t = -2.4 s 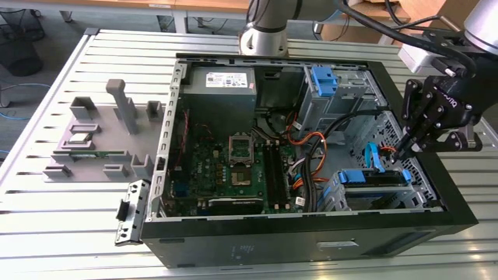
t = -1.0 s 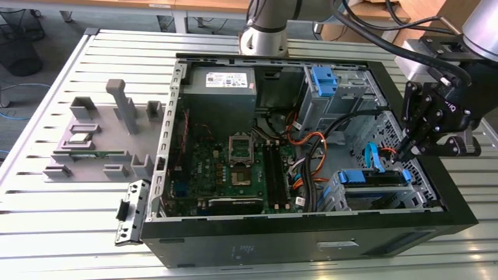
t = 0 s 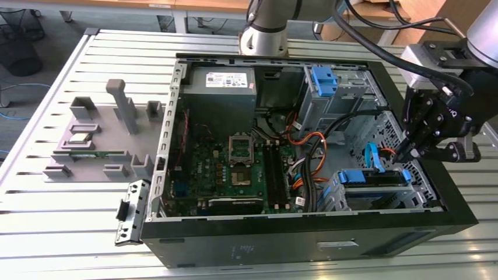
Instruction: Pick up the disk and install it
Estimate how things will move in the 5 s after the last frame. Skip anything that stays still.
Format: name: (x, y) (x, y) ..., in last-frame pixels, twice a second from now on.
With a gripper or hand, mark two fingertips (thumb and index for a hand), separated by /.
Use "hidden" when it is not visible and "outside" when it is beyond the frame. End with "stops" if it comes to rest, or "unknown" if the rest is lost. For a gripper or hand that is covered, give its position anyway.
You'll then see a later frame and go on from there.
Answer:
gripper: (405, 153)/(407, 157) (405, 156)/(407, 160) (405, 157)/(407, 162) (404, 157)/(406, 161) (405, 158)/(406, 162) (405, 160)/(407, 164) (404, 159)/(406, 164) stops

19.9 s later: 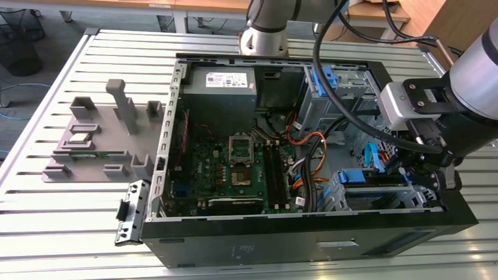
human hand: outside outside (40, 124)/(36, 134) (50, 107)/(46, 116) (56, 90)/(51, 99) (58, 75)/(50, 84) (54, 58)/(44, 66) (70, 43)/(63, 51) (100, 35)/(100, 42) (126, 30)/(132, 36) (133, 30)/(139, 34)

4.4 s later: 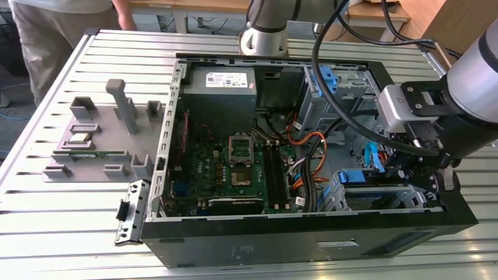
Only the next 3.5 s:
human hand: (124, 30)/(131, 37) (131, 30)/(138, 34) (127, 27)/(134, 29) (107, 20)/(114, 21) (88, 13)/(94, 12) (72, 7)/(78, 5) outside outside
gripper: (394, 165)/(397, 174) (397, 161)/(401, 170) (402, 156)/(405, 165) (403, 154)/(407, 163) (399, 154)/(403, 164) (394, 155)/(398, 164) stops

